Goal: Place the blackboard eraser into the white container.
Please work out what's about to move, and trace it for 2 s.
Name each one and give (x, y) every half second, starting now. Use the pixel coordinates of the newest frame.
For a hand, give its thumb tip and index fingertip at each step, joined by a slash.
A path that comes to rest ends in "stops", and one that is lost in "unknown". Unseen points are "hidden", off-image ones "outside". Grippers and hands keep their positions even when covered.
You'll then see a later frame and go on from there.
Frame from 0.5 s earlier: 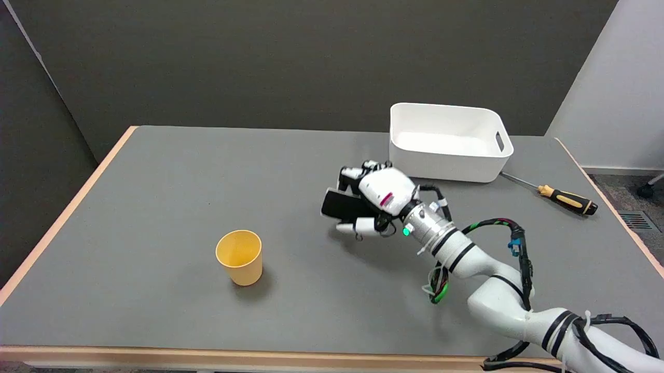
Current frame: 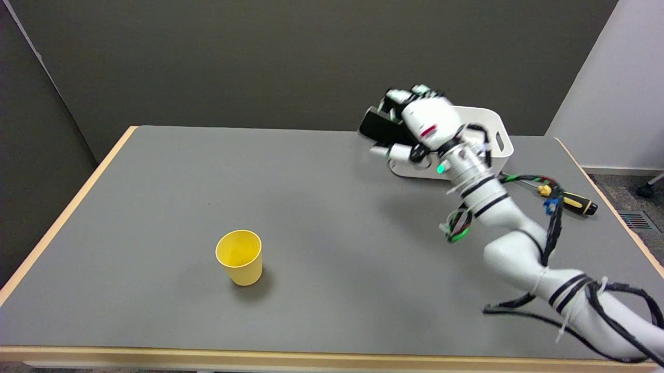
black blackboard eraser: (387, 130) (431, 112) (454, 127) (453, 151) (453, 151)
white five-fingered robot hand: (372, 150)/(382, 108) (415, 127)/(430, 94) (442, 150)/(454, 114) (451, 118)/(466, 94) (472, 97)/(495, 69)

